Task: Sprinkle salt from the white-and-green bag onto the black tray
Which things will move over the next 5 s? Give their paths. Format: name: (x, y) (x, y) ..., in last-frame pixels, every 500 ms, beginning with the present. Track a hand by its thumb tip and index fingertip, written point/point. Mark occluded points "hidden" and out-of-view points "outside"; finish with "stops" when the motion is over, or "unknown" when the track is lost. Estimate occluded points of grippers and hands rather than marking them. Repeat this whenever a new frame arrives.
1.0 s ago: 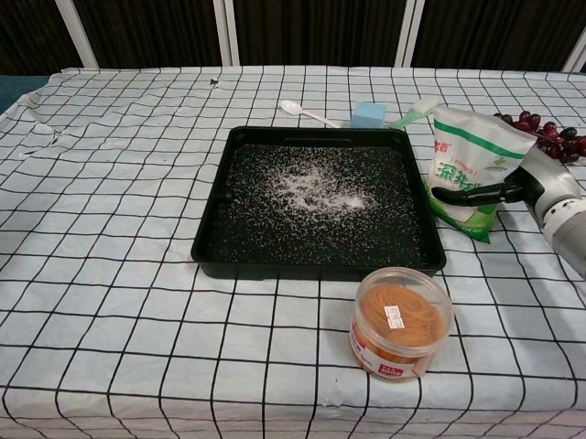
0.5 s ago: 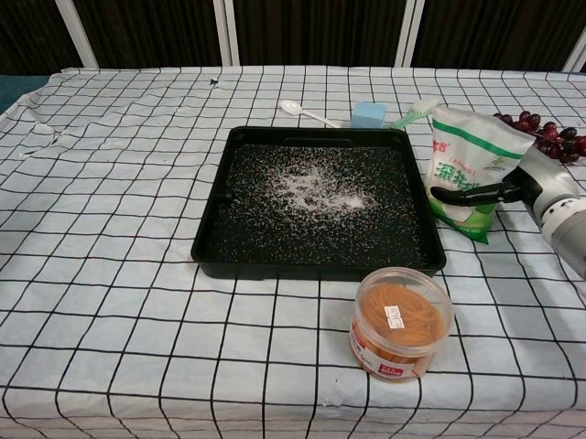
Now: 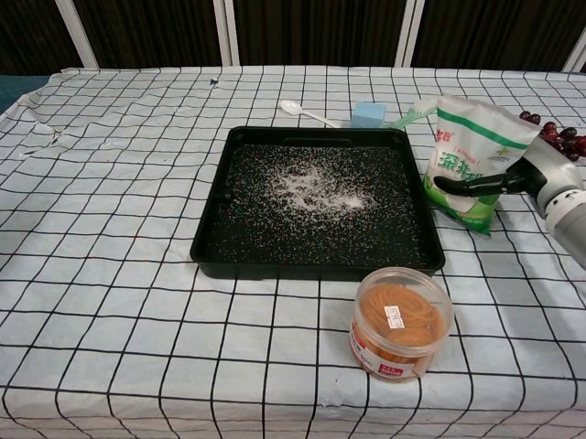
white-and-green salt bag: (477, 162) (496, 110) (486, 87) (459, 104) (440, 128) (444, 134) (452, 136) (461, 135) (465, 135) (448, 138) (414, 107)
five-fingered robot hand: (436, 181)/(459, 144) (457, 139)/(476, 97) (457, 125)/(462, 83) (444, 144)/(433, 103) (434, 166)/(414, 126) (444, 169)/(417, 131) (454, 171)/(424, 134) (463, 169)/(431, 134) (468, 168)/(436, 135) (450, 174)/(421, 136) (404, 148)/(391, 105)

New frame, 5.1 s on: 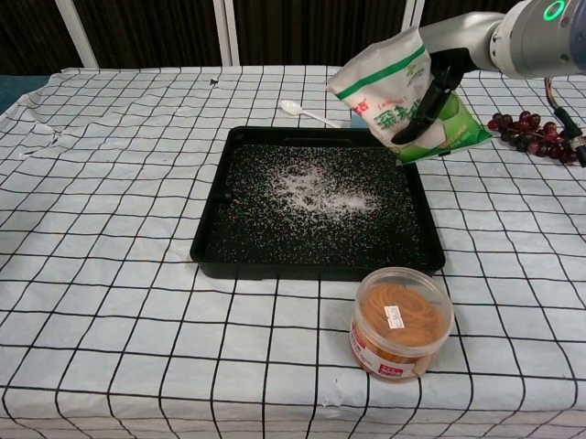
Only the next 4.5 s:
white-and-green salt bag: (407, 99) (439, 75) (501, 91) (490, 122) (470, 145) (453, 152) (443, 162) stops
five-fingered robot hand: (394, 141)/(385, 97) (412, 114)/(418, 69) (465, 122)/(480, 79) (454, 146)/(469, 104) (437, 163)/(451, 122) (424, 166)/(438, 124) (414, 169)/(433, 112) (440, 155)/(450, 102) (547, 142)/(540, 70) outside

